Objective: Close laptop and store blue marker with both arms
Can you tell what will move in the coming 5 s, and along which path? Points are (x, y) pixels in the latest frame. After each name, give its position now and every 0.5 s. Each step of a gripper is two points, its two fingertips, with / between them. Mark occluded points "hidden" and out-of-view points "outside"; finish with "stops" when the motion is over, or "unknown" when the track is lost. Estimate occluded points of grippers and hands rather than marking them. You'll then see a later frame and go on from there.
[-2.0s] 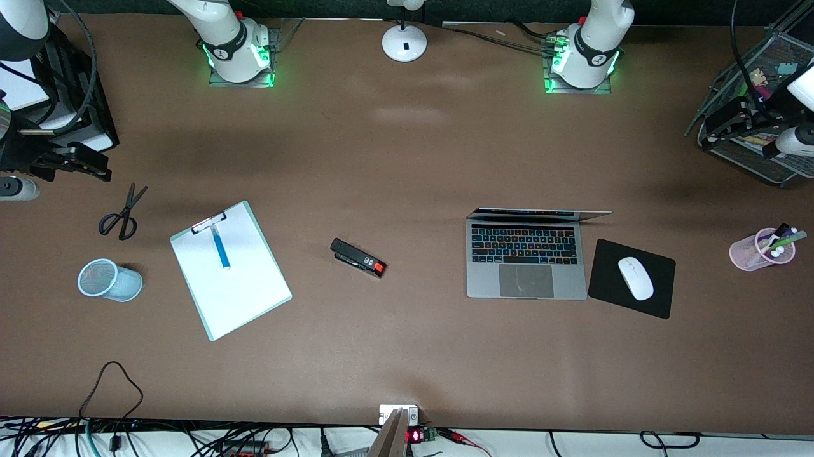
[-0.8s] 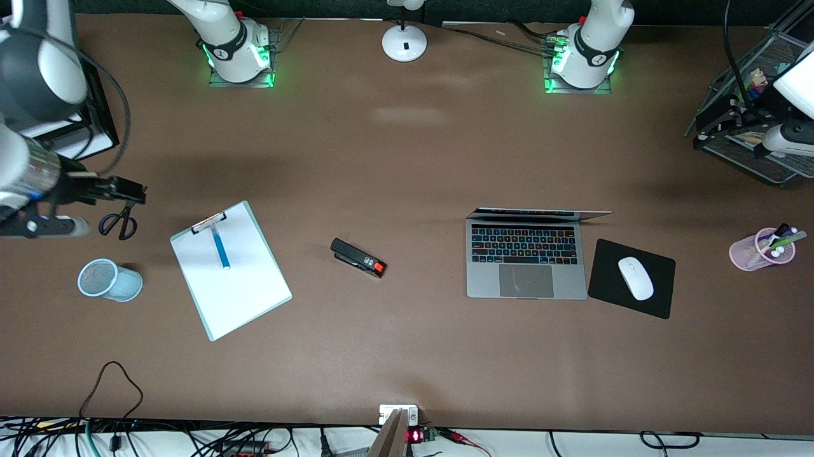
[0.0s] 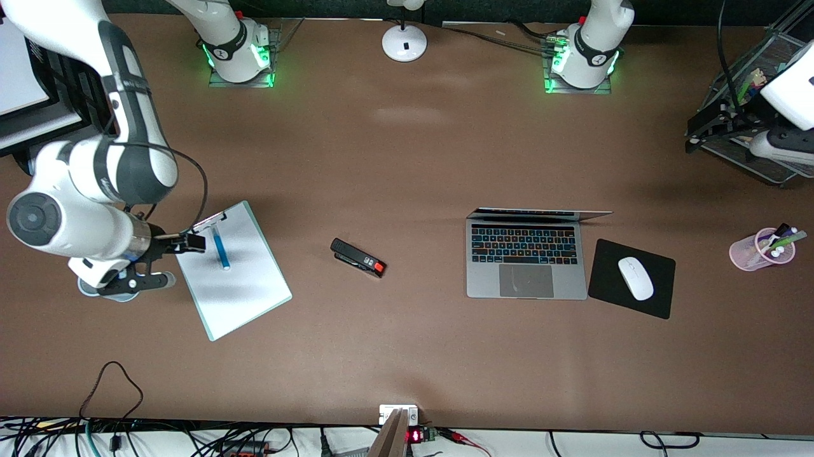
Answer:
blue marker: (220, 245) (220, 245) (220, 245) (220, 245) (220, 245) (220, 245) (220, 245) (219, 246) (207, 248) (173, 254) (131, 263)
robot's left gripper: (689, 149)/(745, 157) (645, 165)/(696, 177) (615, 175)/(662, 188) (607, 172)/(652, 181) (573, 173)/(616, 173) (546, 189)/(587, 186) (536, 202)/(576, 202) (529, 215)/(567, 215) (521, 229)/(559, 230) (518, 241)/(555, 243) (511, 254)/(547, 256)
robot's right gripper: (161, 254)/(200, 249) (180, 270)/(217, 260) (192, 282)/(226, 269) (203, 278)/(235, 265) (211, 270)/(237, 259) (218, 267)/(232, 261) (219, 266)/(231, 261) (222, 265)/(228, 262) (211, 273)/(217, 270) (177, 276)/(184, 272) (133, 278)/(139, 272)

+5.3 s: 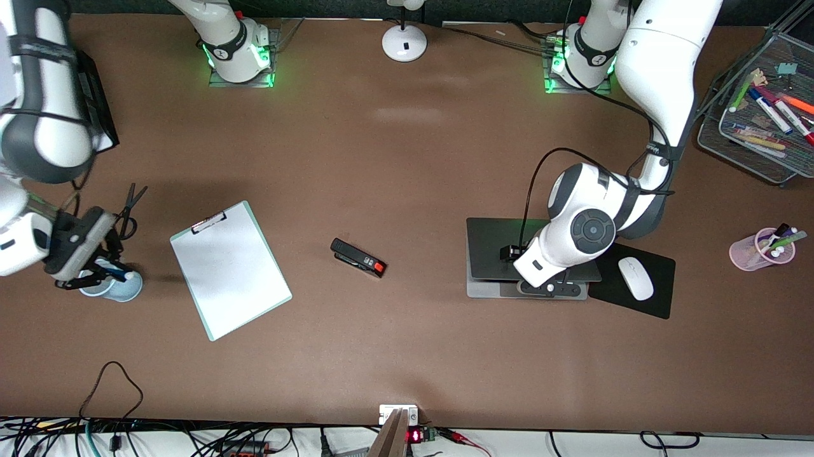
robot's left gripper: (509, 259)/(544, 261) (504, 268)/(537, 269) (497, 269)/(530, 271) (506, 278)/(542, 280) (592, 270)/(634, 267) (664, 221)/(715, 215) (716, 165)/(775, 165) (701, 142)/(758, 144) (714, 135)/(770, 136) (712, 135)/(768, 136) (683, 133)/(739, 137)
robot's right gripper: (122, 280)/(127, 272) (118, 275)/(120, 268) (115, 257)/(116, 250) (101, 254)/(102, 247) (94, 250)/(96, 244) (108, 256)/(109, 250) (99, 259)/(101, 253) (99, 266)/(105, 248) (65, 270)/(78, 229) (86, 247)/(104, 208) (110, 222)/(144, 200)

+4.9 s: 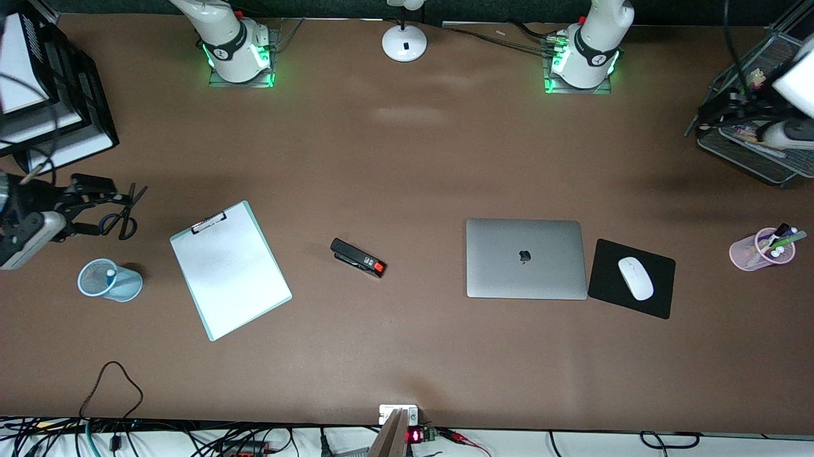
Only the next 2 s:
robot's left gripper: (697, 134)/(753, 137) (683, 133)/(739, 138) (677, 147)/(732, 152) (674, 152)/(728, 157) (686, 152)/(741, 159)
robot's right gripper: (101, 229)/(131, 202) (121, 209)/(163, 202) (42, 183)/(90, 185) (42, 175)/(90, 176) (37, 160)/(86, 161)

